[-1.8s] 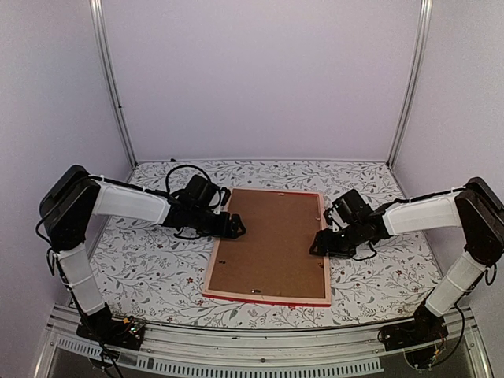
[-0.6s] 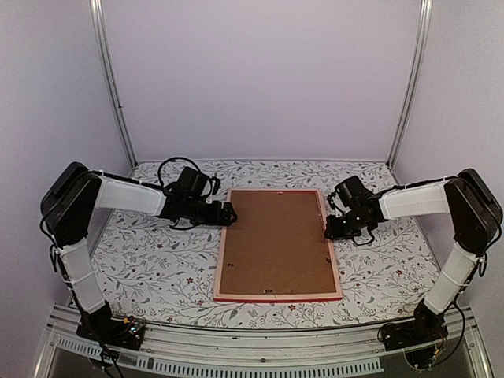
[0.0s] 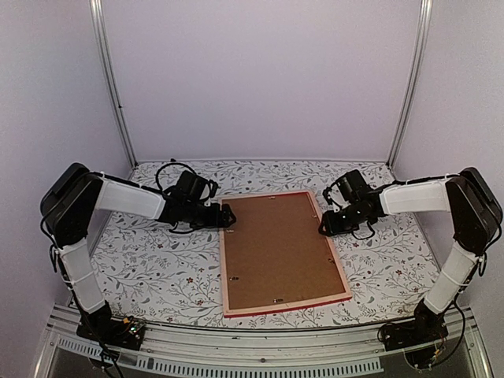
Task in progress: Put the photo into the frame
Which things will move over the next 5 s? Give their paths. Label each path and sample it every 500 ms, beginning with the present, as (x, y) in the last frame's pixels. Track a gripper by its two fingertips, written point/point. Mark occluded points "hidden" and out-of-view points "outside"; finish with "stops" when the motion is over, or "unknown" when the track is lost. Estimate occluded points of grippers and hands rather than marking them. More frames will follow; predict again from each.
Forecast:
robot's left gripper: (213, 222)/(235, 220) (212, 215)/(233, 213) (217, 205)/(238, 203) (220, 209)/(241, 207) (223, 209)/(244, 206) (225, 207)/(245, 205) (227, 204)/(246, 203) (223, 207)/(245, 207) (213, 210)/(239, 210) (209, 219)/(235, 219) (211, 236)/(233, 234)
robot's right gripper: (320, 231)/(329, 230) (317, 225)/(331, 225) (311, 219)/(326, 219) (314, 222)/(330, 222) (311, 230)/(326, 230) (310, 229)/(325, 231) (308, 229)/(323, 232) (309, 229)/(324, 232) (300, 218)/(319, 219) (296, 223)/(315, 222) (296, 227)/(315, 226)

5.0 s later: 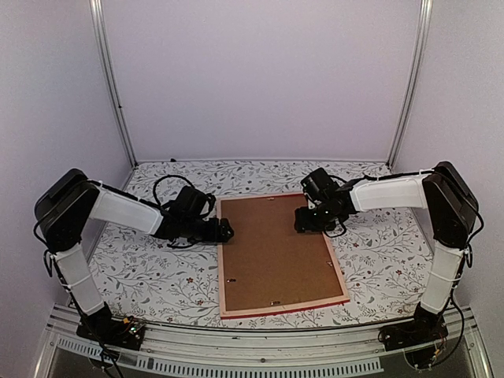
robot's left gripper: (211, 236)/(233, 234) (212, 229)/(234, 229) (214, 229)/(236, 231) (217, 230)/(232, 231) (215, 226)/(230, 227) (209, 208)/(228, 208) (220, 201)/(236, 200) (219, 203)/(236, 201) stops
robot's right gripper: (296, 227)/(315, 226) (298, 231)/(317, 230) (298, 232)/(317, 232) (298, 233)/(317, 232) (298, 233)/(317, 232) (302, 232)/(321, 231) (306, 230)/(325, 230) (311, 230)/(328, 231) (310, 226)/(327, 226) (302, 211)/(319, 210) (295, 212)/(312, 210)

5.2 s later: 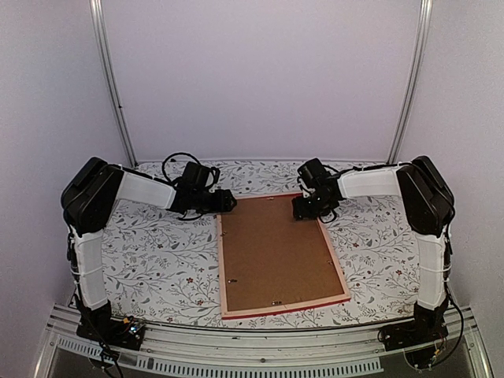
red-edged wooden picture frame: (276, 253) (276, 253) (276, 255) (275, 261) (274, 262) (274, 262) (274, 262) (277, 264) (284, 264) (291, 256) (295, 251)
robot's left gripper: (218, 206)/(235, 203) (213, 211)/(231, 209) (211, 213)/(229, 211) (210, 220)/(229, 218) (205, 210)/(230, 208) (213, 196)/(237, 197) (229, 192)/(248, 196) (232, 201)/(246, 203) (215, 220)/(225, 221) (214, 256)/(223, 259) (202, 217)/(226, 220)
robot's right gripper: (295, 215)/(312, 212) (296, 217)/(313, 216) (296, 219)/(312, 218) (297, 223)/(313, 223) (296, 220)/(314, 219) (300, 233)/(318, 231) (309, 235)/(327, 233) (319, 243)/(329, 242) (314, 227)/(319, 226) (280, 210)/(290, 204) (309, 203)/(328, 198)

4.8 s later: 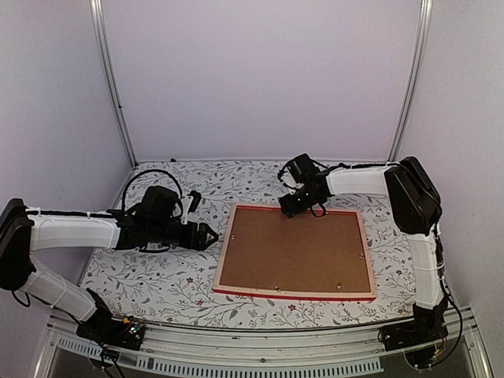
red-edged wooden picture frame: (295, 251) (295, 251) (295, 251) (295, 251) (286, 258) (277, 264) (269, 270) stops
robot's left gripper: (199, 236)/(218, 238) (210, 212)/(236, 214) (218, 210)/(243, 212) (227, 209)/(251, 211) (241, 210)/(264, 213) (244, 222)/(268, 225) (241, 227)/(265, 230) (234, 226)/(259, 232) (213, 233)/(240, 240) (187, 237)/(216, 242) (178, 240)/(207, 243)
robot's right gripper: (284, 210)/(301, 202) (347, 210)/(367, 209) (356, 222)/(368, 222) (358, 222)/(363, 223) (352, 223)/(356, 224) (334, 230)/(339, 230) (332, 232)/(336, 233) (331, 233)/(336, 233) (325, 227)/(346, 228) (273, 266)/(295, 253) (241, 311)/(258, 291)

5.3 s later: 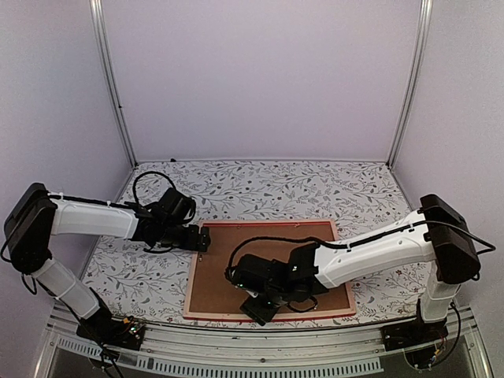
robot's left gripper: (181, 239)/(209, 242) (182, 243)/(210, 245) (177, 260)/(204, 262) (176, 293)/(202, 297) (184, 295)/(205, 299) (188, 296)/(208, 299) (187, 295)/(208, 301) (178, 294)/(204, 302) (185, 295)/(204, 301) (177, 275)/(204, 281) (183, 254)/(204, 256)
robot's right gripper: (248, 314)/(263, 295) (250, 312)/(263, 295) (261, 308)/(279, 287) (311, 260)/(335, 253) (326, 281)/(349, 276) (326, 283)/(346, 280) (327, 282)/(347, 279) (325, 280)/(347, 277) (325, 276)/(345, 273) (323, 268)/(345, 266) (325, 252)/(345, 252)

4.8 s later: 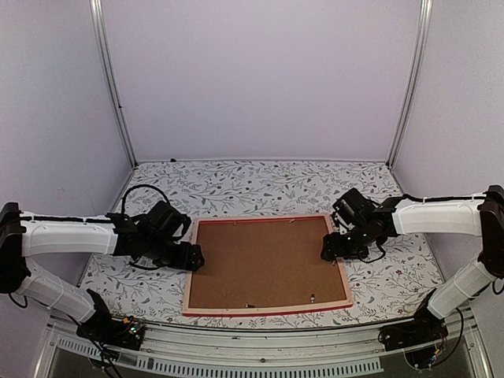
robot's left gripper: (180, 261)/(203, 263) (184, 253)/(202, 255) (190, 251)/(202, 252) (190, 252)/(199, 253) (191, 253)/(196, 254) (186, 255)/(202, 254) (189, 257)/(201, 258) (190, 256)/(197, 256) (184, 258)/(196, 258) (187, 259)/(195, 259) (188, 257)/(195, 257)

